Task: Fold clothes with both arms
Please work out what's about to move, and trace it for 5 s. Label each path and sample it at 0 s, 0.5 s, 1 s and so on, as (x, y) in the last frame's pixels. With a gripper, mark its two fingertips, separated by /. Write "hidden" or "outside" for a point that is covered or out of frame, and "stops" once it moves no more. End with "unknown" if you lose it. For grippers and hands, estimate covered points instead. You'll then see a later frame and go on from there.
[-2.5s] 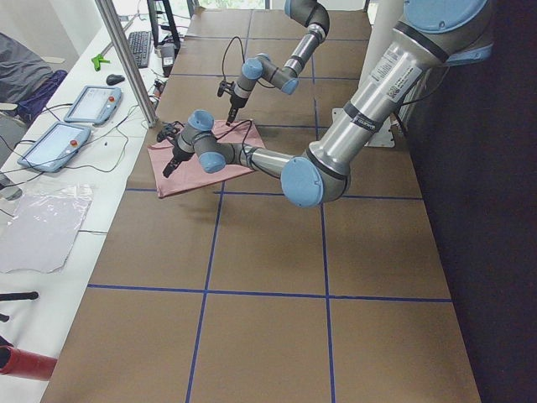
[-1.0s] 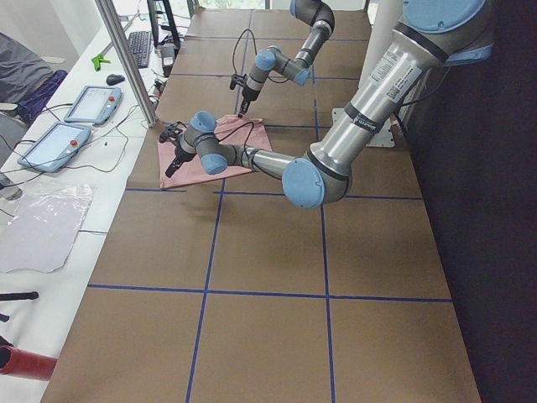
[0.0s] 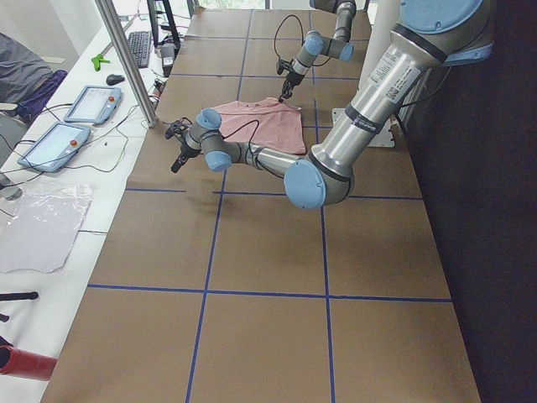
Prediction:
robot's left gripper: (175, 171)/(186, 158) (204, 158)/(213, 143) (259, 151)/(264, 134) (294, 154)/(294, 137) (298, 155)/(296, 147) (301, 155)/(299, 147) (303, 154)/(302, 146) (305, 153)/(303, 147) stops
robot's right gripper: (280, 103)/(280, 102) (285, 95)/(284, 88) (287, 91)/(286, 82) (287, 91)/(285, 82) (287, 91)/(285, 82) (287, 91)/(285, 82) (287, 91)/(285, 82) (287, 91)/(285, 82) (287, 92)/(286, 83) (287, 99)/(287, 90) (290, 107)/(292, 99)

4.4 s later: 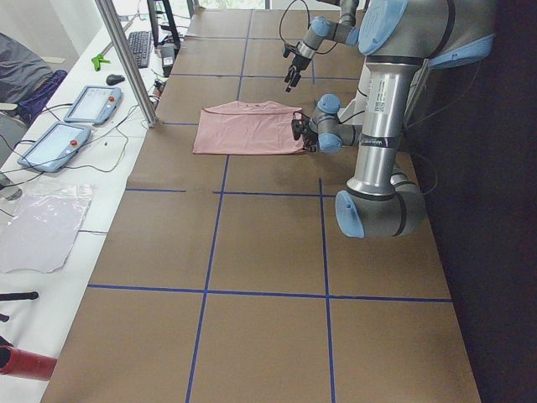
pink shirt: (249, 129) (249, 129) (249, 129) (249, 129) (249, 129) (249, 129) (249, 129) (249, 129) (249, 129) (261, 125) (278, 120)
robot's left gripper: (304, 149)/(304, 149) (304, 149)/(304, 148) (304, 148)/(304, 148) (304, 148)/(304, 148) (304, 149)/(304, 148) (304, 149)/(304, 149) (304, 149)/(304, 149) (304, 149)/(304, 148) (304, 148)/(304, 148) (307, 138)/(307, 138) (321, 108)/(321, 108)
robot's right gripper: (287, 97)/(286, 88) (290, 105)/(292, 97) (291, 113)/(293, 104) (294, 115)/(296, 106) (294, 116)/(296, 108) (294, 116)/(296, 108) (294, 116)/(296, 109) (294, 115)/(295, 112) (294, 114)/(294, 113) (295, 106)/(295, 106) (307, 78)/(308, 78)

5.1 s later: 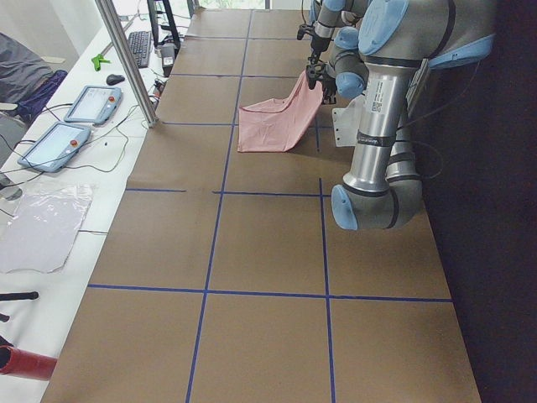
pink shirt: (280, 119) (276, 123) (273, 125) stops
robot's left gripper: (323, 105)/(323, 105) (316, 109)/(316, 108) (289, 117)/(289, 116) (252, 127)/(252, 126) (228, 136)/(233, 123) (228, 136)/(237, 122) (219, 148)/(234, 135) (212, 214)/(228, 198) (213, 280)/(225, 252) (233, 304)/(242, 273) (232, 308)/(240, 277)
robot's right gripper: (309, 76)/(309, 75) (306, 80)/(306, 80) (282, 90)/(282, 90) (259, 99)/(259, 97) (237, 100)/(240, 90) (231, 85)/(233, 74) (238, 39)/(236, 29) (255, 16)/(252, 6) (271, 13)/(270, 6) (278, 12)/(277, 5) (278, 12)/(278, 5)

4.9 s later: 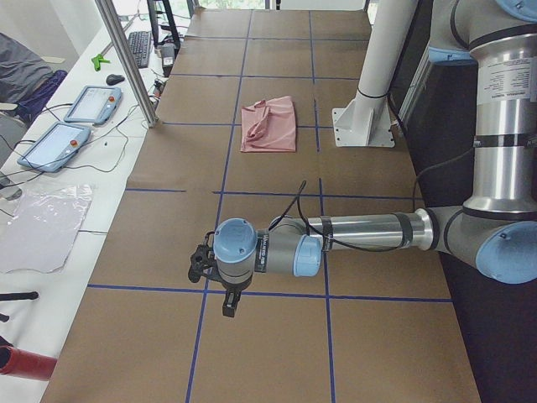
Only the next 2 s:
robot's left gripper: (233, 308)/(241, 276) (221, 309)/(232, 278) stops

